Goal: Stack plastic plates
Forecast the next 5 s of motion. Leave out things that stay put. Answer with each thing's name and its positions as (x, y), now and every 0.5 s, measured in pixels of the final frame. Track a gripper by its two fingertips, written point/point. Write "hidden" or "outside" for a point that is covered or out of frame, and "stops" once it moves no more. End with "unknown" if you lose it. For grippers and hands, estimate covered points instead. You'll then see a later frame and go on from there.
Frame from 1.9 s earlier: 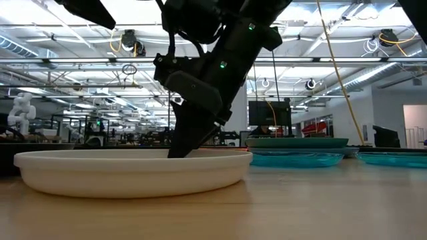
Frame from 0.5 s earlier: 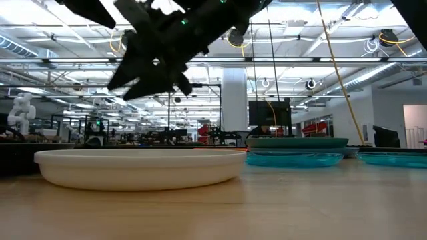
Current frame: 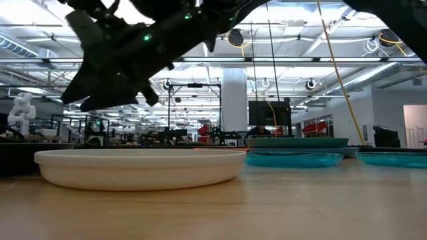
cream plastic plate: (140, 169) (140, 169) (141, 169) (152, 169) (182, 168) (194, 168) stops
black plastic plate: (8, 160) (8, 160) (9, 159) (11, 158) (13, 147) (36, 102) (101, 82) (177, 78) (229, 74) (256, 94) (271, 117)
robot's left gripper: (117, 25)/(118, 24) (117, 25)/(117, 25) (116, 26)/(117, 24) (116, 26)/(117, 25) (116, 26)/(117, 25) (115, 26)/(116, 24) (109, 22)/(108, 19) (107, 21)/(107, 15) (129, 21)/(135, 22) (132, 42)/(139, 48) (124, 50)/(133, 57)
robot's right gripper: (65, 98)/(82, 107) (66, 138)/(83, 142) (60, 154)/(79, 157) (57, 147)/(66, 149) (54, 138)/(55, 138) (65, 100)/(65, 100) (134, 94)/(134, 94) (190, 82)/(190, 82) (238, 76)/(238, 76) (267, 93)/(267, 93) (283, 114)/(283, 114)

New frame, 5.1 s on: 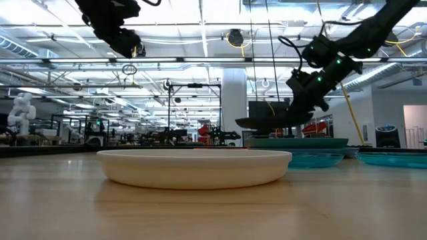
black plastic plate: (274, 122) (287, 133) (289, 139) hidden hidden hidden hidden hidden hidden hidden hidden
robot's right gripper: (286, 117)/(286, 118) (299, 128)/(299, 128) (306, 133)/(308, 133) (294, 127)/(298, 128) (256, 102)/(258, 103) (235, 115)/(236, 116) (243, 142)/(243, 142) (239, 137)/(239, 137) (215, 114)/(215, 114) (200, 102)/(200, 102) (188, 117)/(188, 117)

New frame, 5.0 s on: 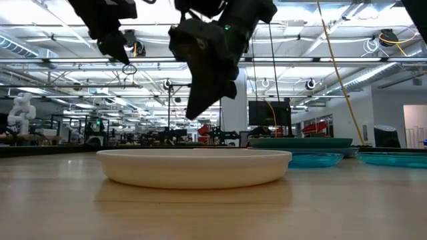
cream plastic plate: (194, 168) (194, 168) (194, 168) (194, 168) (170, 169) (187, 143) (217, 111) (239, 107) (259, 111) (279, 114) hidden
robot's right gripper: (188, 117)/(188, 117) (210, 126)/(211, 127) (205, 152)/(211, 151) (201, 158)/(205, 158) (195, 160)/(196, 160) (195, 146)/(196, 146) (224, 108)/(224, 108) (252, 96)/(252, 96) (271, 109)/(271, 109) (286, 115)/(286, 115) (303, 127)/(304, 127)

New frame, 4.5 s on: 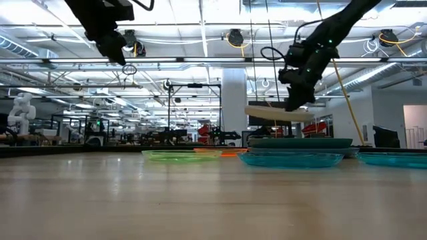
robot's left gripper: (121, 57)/(126, 65) (120, 57)/(125, 65) (120, 57)/(125, 65) (120, 57)/(125, 65) (123, 56)/(128, 63) (123, 58)/(129, 63) (135, 75)/(140, 79) (167, 104)/(166, 102) (172, 129)/(174, 128) (177, 142)/(177, 142) (176, 142)/(177, 141)
robot's right gripper: (286, 115)/(286, 115) (303, 127)/(304, 127) (310, 136)/(311, 136) (309, 135)/(311, 136) (305, 128)/(308, 129) (288, 101)/(290, 102) (274, 81)/(276, 83) (265, 49)/(265, 50) (268, 38)/(267, 39) (269, 42)/(269, 43) (269, 42)/(269, 43)

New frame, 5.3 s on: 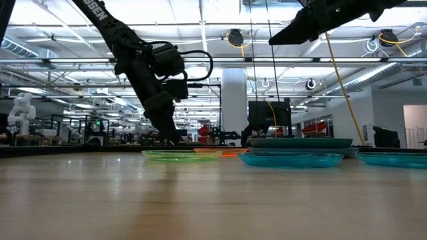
translucent lime green plate: (181, 156) (181, 156) (181, 156) (181, 156) (181, 156) (181, 156) (179, 154) (176, 152) (178, 152) (182, 144) (189, 134)
robot's left gripper: (176, 142)/(177, 141) (177, 142)/(177, 141) (169, 152)/(170, 151) (168, 152)/(169, 152) (167, 153)/(168, 153) (165, 154)/(168, 153) (161, 156)/(164, 155) (162, 155)/(163, 155) (164, 145)/(165, 144) (169, 132)/(169, 132) (178, 116)/(178, 116)
robot's right gripper: (269, 42)/(269, 43) (269, 42)/(269, 44) (269, 42)/(269, 44) (269, 42)/(269, 44) (269, 42)/(269, 44) (269, 42)/(269, 44) (269, 42)/(269, 44) (269, 42)/(269, 44) (269, 42)/(269, 44) (263, 55)/(265, 59) (243, 83)/(248, 91)

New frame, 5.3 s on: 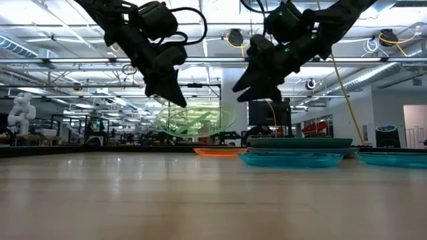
translucent lime green plate: (195, 120) (209, 107) (215, 101) (215, 103) (218, 103) (218, 104) (218, 106) (220, 109) (228, 114) (248, 110) (273, 112)
robot's left gripper: (185, 105)/(185, 105) (194, 96)/(194, 96) (199, 91)/(199, 91) (198, 92)/(198, 92) (199, 90)/(199, 90) (199, 90)/(201, 89) (199, 91)/(201, 89) (198, 92)/(200, 90) (195, 94)/(197, 92) (189, 83)/(190, 82) (187, 85)/(188, 85)
robot's right gripper: (232, 92)/(237, 101) (225, 85)/(229, 96) (225, 87)/(230, 97) (228, 93)/(230, 97) (228, 94)/(229, 95) (228, 93)/(228, 94) (229, 95)/(229, 96) (230, 96)/(230, 97) (233, 100)/(233, 100) (253, 96)/(253, 97) (277, 100)/(277, 101)

